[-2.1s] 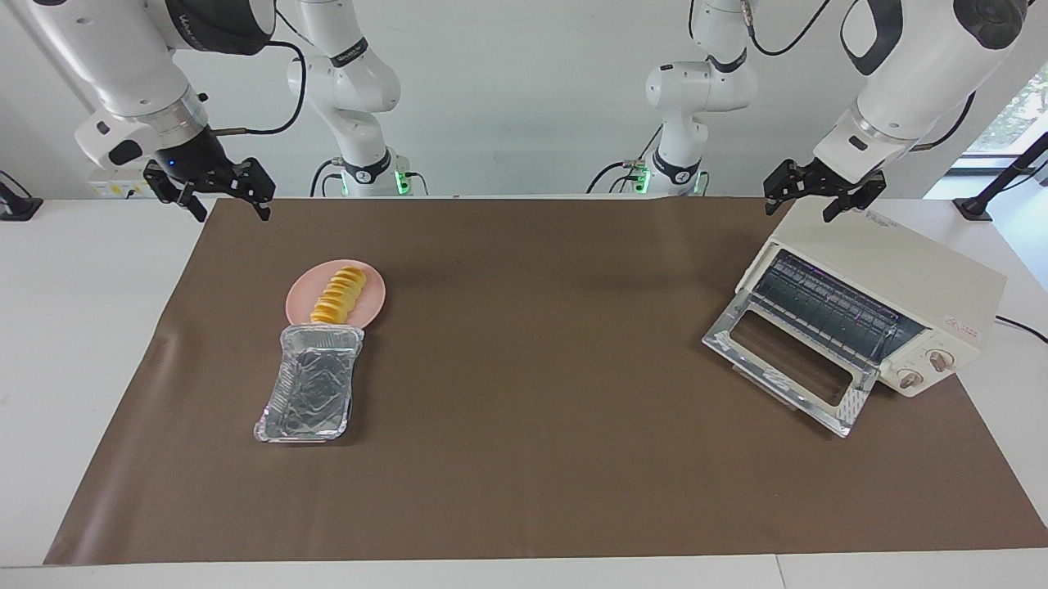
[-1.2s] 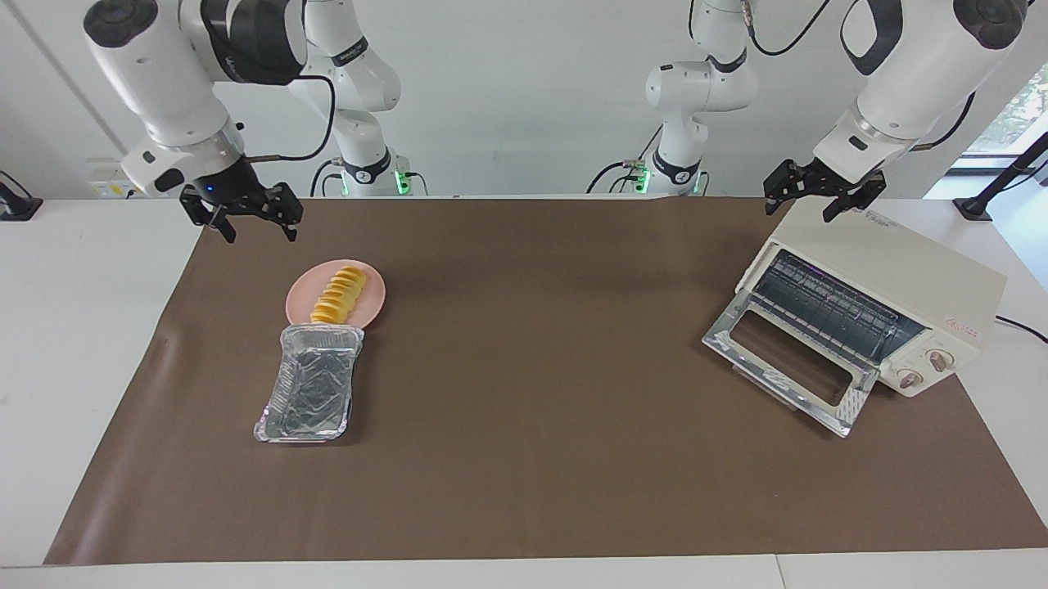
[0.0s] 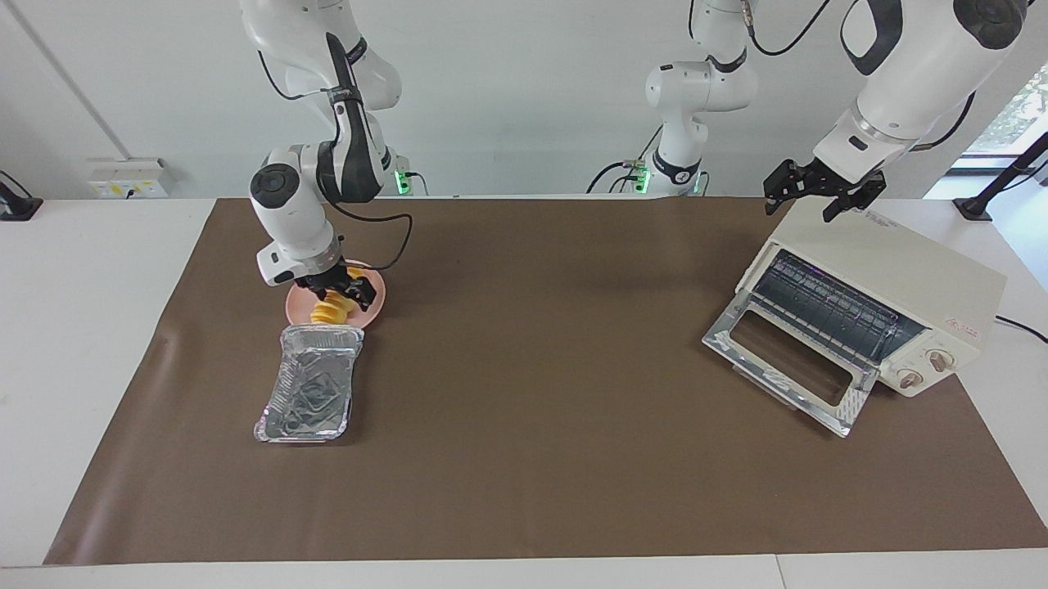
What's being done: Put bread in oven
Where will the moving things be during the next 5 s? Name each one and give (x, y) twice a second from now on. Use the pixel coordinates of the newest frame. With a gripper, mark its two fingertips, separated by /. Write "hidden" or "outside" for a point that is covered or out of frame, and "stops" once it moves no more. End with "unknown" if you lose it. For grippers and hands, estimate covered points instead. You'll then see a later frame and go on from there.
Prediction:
yellow ridged bread loaf: (339, 296) (337, 298) (336, 299) (329, 289) (313, 311) (306, 344) (316, 389) (329, 389) stops
robot's right gripper: (325, 296)/(364, 307) (323, 283)/(361, 295) (334, 289)/(352, 294) (336, 279)/(341, 281) (318, 297)/(323, 298) (306, 345)/(311, 345) (310, 373)/(325, 374) (274, 373)/(323, 372) (250, 375)/(299, 373) (260, 383)/(295, 382) (280, 384)/(281, 384)

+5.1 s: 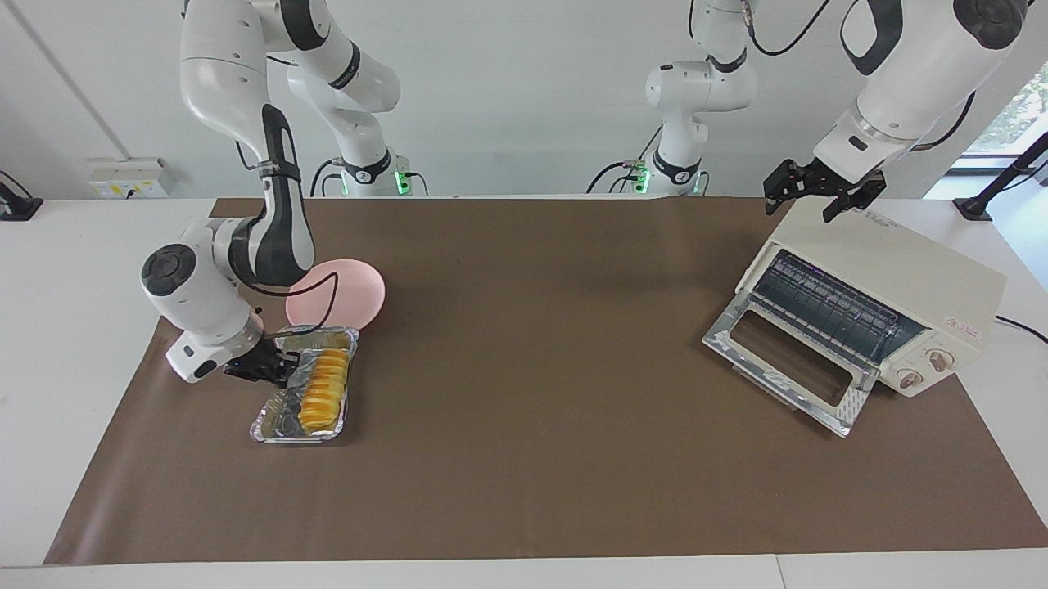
yellow ridged bread loaf: (324, 389) (376, 386) (453, 370) (540, 358) (582, 365) (583, 368) (580, 378) stops
aluminium foil tray: (306, 384) (361, 382) (442, 367) (529, 354) (574, 360) (578, 363) (575, 371) stops
robot's left gripper: (773, 211)/(827, 217) (773, 211)/(827, 217) (773, 211)/(827, 217) (773, 211)/(827, 217) (773, 211)/(827, 217) (773, 211)/(827, 217) (773, 210)/(826, 216) (771, 210)/(825, 216) (720, 231)/(776, 237) (603, 312)/(657, 309) (522, 345)/(570, 339)
robot's right gripper: (282, 384)/(282, 384) (334, 388)/(335, 388) (449, 364)/(450, 364) (517, 361)/(518, 361) (538, 366)/(538, 366) (534, 367)/(540, 366) (524, 369)/(540, 365) (462, 329)/(500, 324) (328, 276)/(383, 274) (241, 242)/(300, 242) (250, 240)/(307, 241)

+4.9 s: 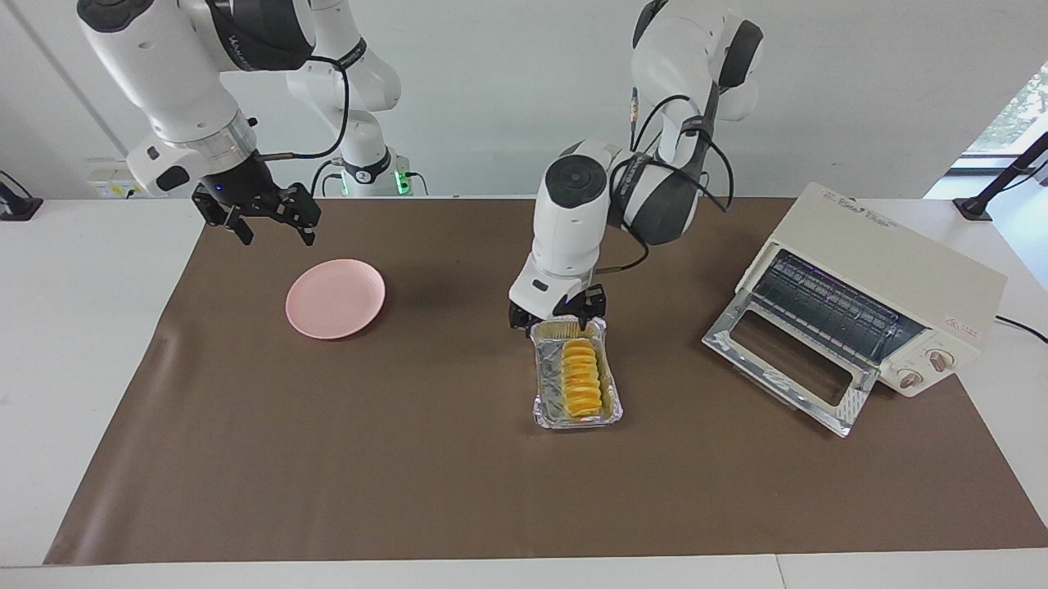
yellow ridged bread loaf: (580, 378) (580, 378) (580, 378) (580, 373) (605, 370) (658, 367) (771, 348) (810, 331) (820, 320) (829, 314) (839, 304)
aluminium foil tray: (575, 371) (575, 371) (575, 371) (575, 370) (599, 367) (647, 365) (766, 348) (805, 331) (815, 321) (824, 316) (836, 307)
robot's left gripper: (528, 336)/(577, 330) (522, 366)/(569, 359) (520, 375)/(553, 368) (537, 373)/(538, 373) (556, 372)/(557, 372) (647, 379)/(647, 379) (743, 374)/(744, 373) (785, 356)/(785, 355) (792, 344)/(792, 343) (809, 337)/(809, 337) (812, 328)/(812, 327)
robot's right gripper: (250, 240)/(308, 241) (241, 242)/(298, 244) (228, 245)/(285, 247) (218, 235)/(275, 240) (210, 234)/(269, 238) stops

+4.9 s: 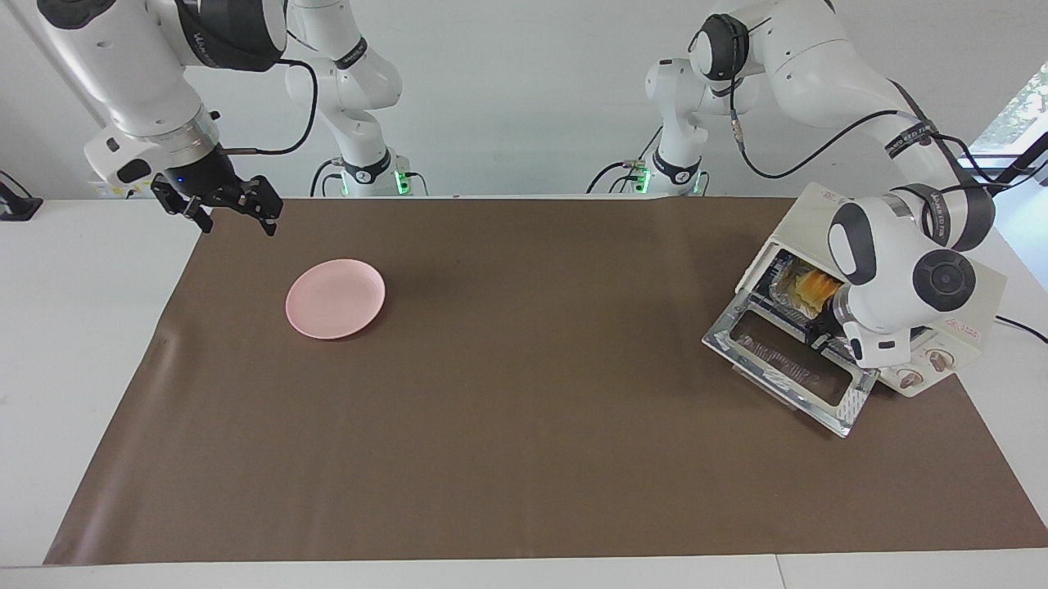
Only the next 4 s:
robot's left gripper: (812, 329)/(813, 328) (819, 326)/(819, 326) (814, 334)/(826, 317) (805, 346)/(834, 312) (815, 337)/(852, 307) (830, 281)/(882, 268) (826, 220)/(883, 218) (825, 215)/(881, 216) (798, 220)/(854, 223)

